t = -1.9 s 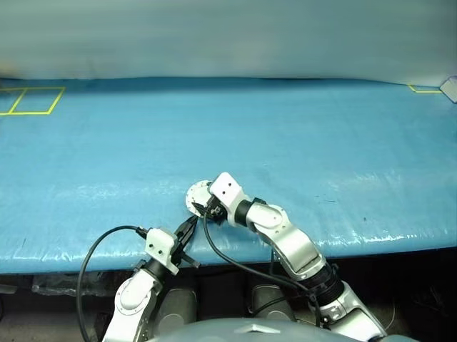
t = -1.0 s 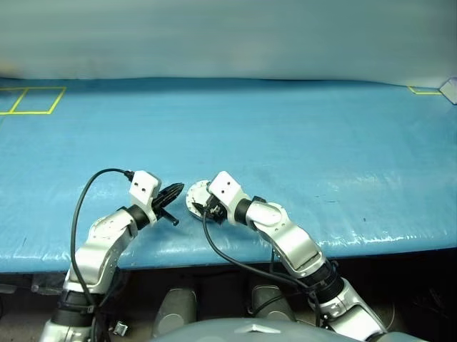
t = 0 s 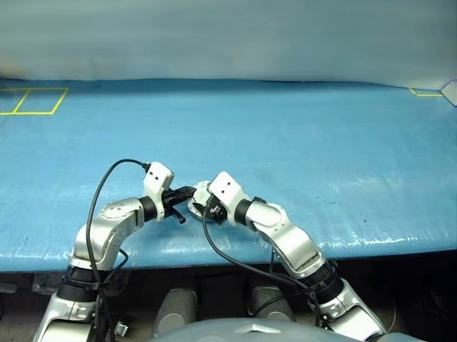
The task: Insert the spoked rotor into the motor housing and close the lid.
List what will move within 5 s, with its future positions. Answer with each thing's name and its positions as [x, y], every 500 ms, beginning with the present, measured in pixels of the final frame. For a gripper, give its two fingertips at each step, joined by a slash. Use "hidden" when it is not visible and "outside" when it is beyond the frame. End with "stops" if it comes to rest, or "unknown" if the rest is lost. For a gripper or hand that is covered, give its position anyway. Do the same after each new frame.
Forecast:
round silver motor housing with lid: [206, 201] [207, 202] [207, 202] [208, 203] [206, 204] [202, 207] [202, 200] [202, 194] [203, 182] [206, 179] [212, 190]
left gripper: [196, 187]/[196, 190] [196, 188]/[196, 191] [196, 189]/[196, 192] [196, 190]/[196, 193] [196, 190]/[196, 192] [193, 188]/[194, 191] [189, 188]/[189, 190] [184, 187]/[184, 190] [182, 188]/[183, 193] [176, 181]/[182, 194] [172, 176]/[181, 191]
right gripper: [193, 203]/[209, 185] [206, 202]/[218, 192] [219, 202]/[226, 200] [225, 199]/[231, 207] [210, 193]/[216, 212] [206, 209]/[211, 220] [206, 202]/[211, 214] [207, 196]/[211, 209] [209, 185]/[213, 197] [212, 175]/[215, 185] [216, 172]/[220, 177]

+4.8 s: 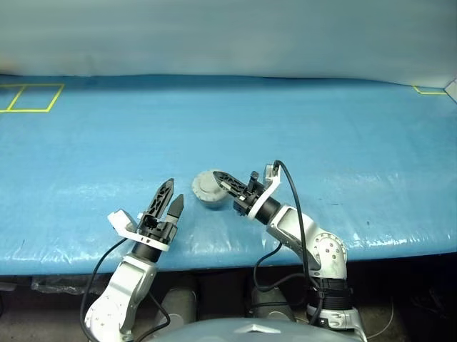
round silver motor housing with lid: [211, 189] [214, 191] [215, 192] [215, 192] [215, 192] [215, 192] [213, 193] [210, 195] [206, 197] [203, 198] [201, 199]
left gripper: [173, 178]/[183, 194] [172, 172]/[179, 187] [171, 166]/[175, 178] [172, 172]/[173, 175] [175, 184]/[176, 186] [178, 186]/[179, 188] [182, 192]/[184, 195] [184, 196]/[185, 198] [185, 199]/[187, 202] [186, 202]/[188, 204] [187, 204]/[189, 206]
right gripper: [213, 172]/[216, 177] [221, 172]/[224, 177] [238, 172]/[241, 175] [270, 174]/[273, 174] [252, 178]/[255, 177] [214, 178]/[227, 172] [197, 187]/[223, 171] [195, 192]/[218, 176] [193, 196]/[212, 181] [191, 200]/[209, 183] [189, 202]/[205, 183]

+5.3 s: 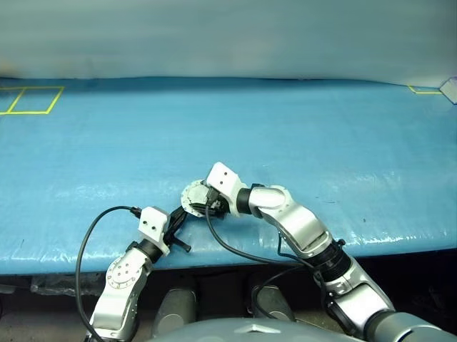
round silver motor housing with lid: [200, 199] [205, 194] [206, 196] [208, 198] [205, 196] [203, 188] [207, 180] [209, 174] stops
left gripper: [186, 204]/[189, 207] [189, 204]/[192, 207] [190, 205]/[192, 207] [191, 205]/[193, 207] [192, 205]/[194, 207] [193, 204]/[195, 206] [194, 204]/[196, 206] [194, 204]/[196, 206] [195, 204]/[198, 206] [197, 205]/[199, 207] [194, 198]/[196, 200]
right gripper: [190, 204]/[204, 182] [195, 201]/[203, 177] [197, 203]/[203, 179] [200, 206]/[203, 181] [197, 203]/[202, 180] [193, 193]/[202, 173] [197, 181]/[209, 164] [198, 172]/[213, 157] stops

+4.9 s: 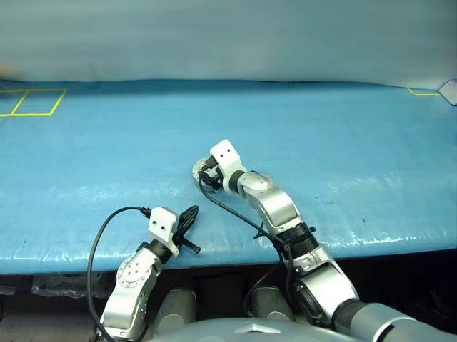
left gripper: [197, 205]/[199, 207] [190, 175]/[192, 178] [196, 149]/[196, 152] [200, 162]/[200, 165] [204, 169]/[204, 172] stops
right gripper: [199, 173]/[214, 158] [201, 174]/[215, 160] [202, 175]/[216, 160] [203, 175]/[217, 161] [208, 179]/[225, 163] [223, 189]/[242, 181] [229, 184]/[243, 190] [227, 170]/[234, 183] [222, 168]/[228, 184] [220, 172]/[227, 186] [223, 179]/[228, 189]

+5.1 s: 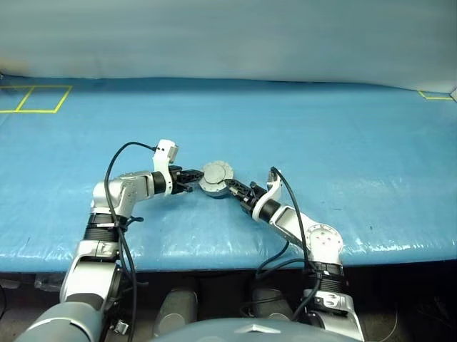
round silver motor housing with lid: [216, 179] [218, 182] [218, 180] [215, 163] [208, 166] [199, 169] [190, 171] [176, 166] [166, 143] [171, 143] [166, 150]
left gripper: [204, 172]/[204, 175] [198, 149]/[197, 153] [179, 170]/[179, 174] [196, 167]/[199, 185] [194, 162]/[198, 182] [193, 158]/[198, 180] [192, 161]/[192, 179] [179, 156]/[179, 173] [168, 133]/[167, 148] [176, 126]/[174, 145] [159, 164]/[161, 168]
right gripper: [224, 180]/[228, 190] [226, 187]/[230, 197] [225, 183]/[229, 194] [222, 168]/[226, 180] [215, 171]/[219, 183] [208, 174]/[212, 186] [206, 181]/[215, 189] [208, 190]/[229, 189] [216, 188]/[242, 179] [216, 191]/[242, 181] [214, 199]/[239, 188]

